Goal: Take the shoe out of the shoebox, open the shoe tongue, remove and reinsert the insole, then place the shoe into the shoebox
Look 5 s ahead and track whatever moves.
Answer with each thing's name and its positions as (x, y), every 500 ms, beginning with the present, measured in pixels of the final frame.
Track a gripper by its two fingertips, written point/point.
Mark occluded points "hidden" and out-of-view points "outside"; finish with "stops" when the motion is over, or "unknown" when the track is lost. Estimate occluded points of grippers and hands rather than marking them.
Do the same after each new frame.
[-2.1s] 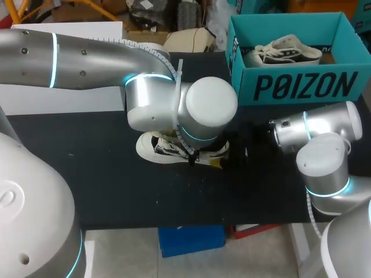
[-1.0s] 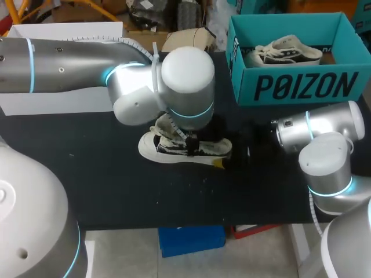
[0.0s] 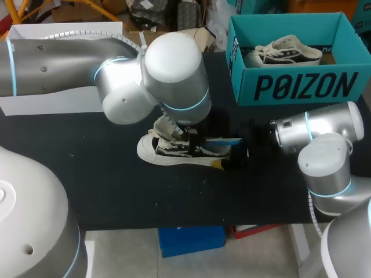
blue and white insole: (200, 143) (201, 144) (201, 144) (201, 144) (204, 143) (216, 143) (227, 133) (238, 124) (239, 114) (234, 104) (230, 94)
robot's left gripper: (204, 142)/(204, 142) (209, 138)/(207, 147) (215, 138)/(214, 147) (225, 137)/(223, 146) (227, 146)/(226, 148) (239, 141)/(239, 144) (266, 115)/(266, 119) (265, 112)/(265, 115) (260, 101)/(260, 104) (244, 88)/(245, 91) (238, 72)/(238, 75)

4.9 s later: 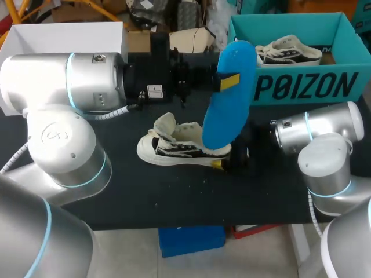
blue and white insole: (230, 96) (237, 88) (249, 84) (249, 89) (248, 94) stops
robot's left gripper: (239, 75)/(239, 78) (239, 60)/(239, 61) (252, 52)/(252, 54) (255, 61)/(255, 62) (254, 65)/(254, 67) stops
robot's right gripper: (211, 164)/(212, 145) (211, 164)/(212, 145) (211, 164)/(212, 145) (211, 164)/(212, 145) (213, 167)/(214, 145) (221, 160)/(223, 139) (216, 158)/(217, 135) (212, 153)/(211, 131) (208, 154)/(207, 131) (207, 154)/(206, 132) (204, 154)/(203, 131)

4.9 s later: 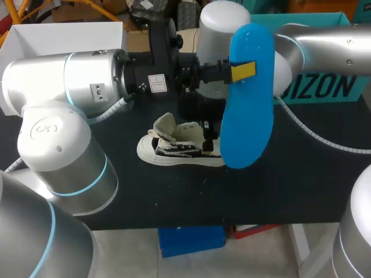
robot's right gripper: (204, 153)/(203, 131) (205, 155)/(206, 133) (206, 157)/(208, 136) (207, 161)/(210, 141) (208, 164)/(212, 144) (209, 164)/(214, 143) (212, 159)/(217, 138) (212, 161)/(217, 140) (214, 161)/(217, 140) (223, 147)/(226, 125) (211, 140)/(210, 117)

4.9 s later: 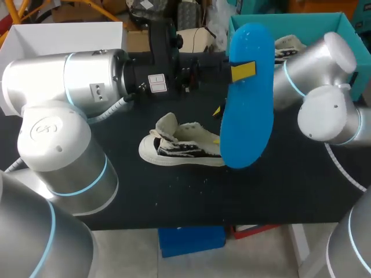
black and white canvas sneaker: (184, 145) (184, 145) (184, 145) (184, 145) (185, 146) (185, 146) (186, 142) (209, 108) (207, 104) (202, 115) (197, 125)
robot's right gripper: (214, 143)/(214, 120) (204, 135)/(200, 113) (199, 138)/(195, 118) (194, 146)/(192, 128) (194, 146)/(193, 138) (194, 143)/(194, 142) (193, 139)/(193, 138) (215, 106)/(216, 105) (220, 103)/(220, 103) (214, 113)/(215, 113) (211, 130)/(211, 130)

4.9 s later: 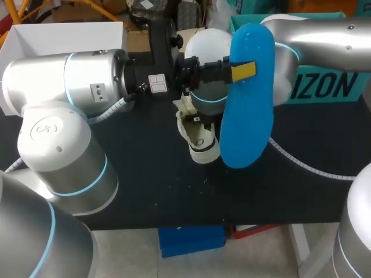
black and white canvas sneaker: (198, 124) (196, 130) (194, 137) (194, 141) (194, 143) stops
robot's left gripper: (254, 65)/(254, 67) (254, 65)/(254, 67) (254, 65)/(254, 67) (254, 65)/(254, 67) (254, 65)/(254, 67) (254, 65)/(254, 67) (254, 65)/(254, 67) (254, 65)/(254, 67) (254, 59)/(254, 61) (259, 77)/(259, 81) (262, 82)/(261, 86)
robot's right gripper: (211, 128)/(212, 128) (209, 136)/(210, 136) (209, 143)/(210, 143) (203, 146)/(212, 146) (191, 126)/(220, 127) (203, 120)/(228, 120) (217, 102)/(237, 113) (228, 97)/(236, 114) (233, 95)/(236, 113) stops

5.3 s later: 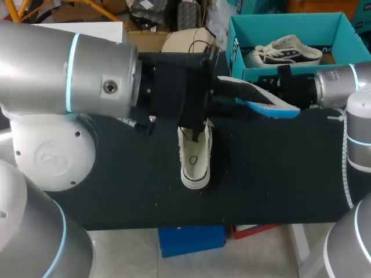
blue and white insole: (255, 97) (245, 126) (233, 155) (219, 178) (220, 186) (220, 192) (209, 175) (199, 158) (194, 139) (200, 125) (202, 122)
robot's left gripper: (270, 102)/(269, 107) (260, 141)/(258, 144) (242, 177)/(241, 180) (227, 195)/(226, 198) (231, 208)/(230, 210) (222, 222)/(222, 223) (208, 209)/(208, 210) (198, 185)/(198, 187) (200, 160)/(199, 161) (207, 144)/(207, 145) (208, 143)/(208, 145)
robot's right gripper: (232, 94)/(236, 112) (232, 94)/(236, 112) (233, 94)/(236, 112) (232, 93)/(236, 112) (233, 93)/(236, 112) (233, 93)/(236, 112) (232, 93)/(236, 112) (232, 93)/(236, 112) (232, 93)/(236, 112) (232, 93)/(236, 112) (226, 93)/(228, 111)

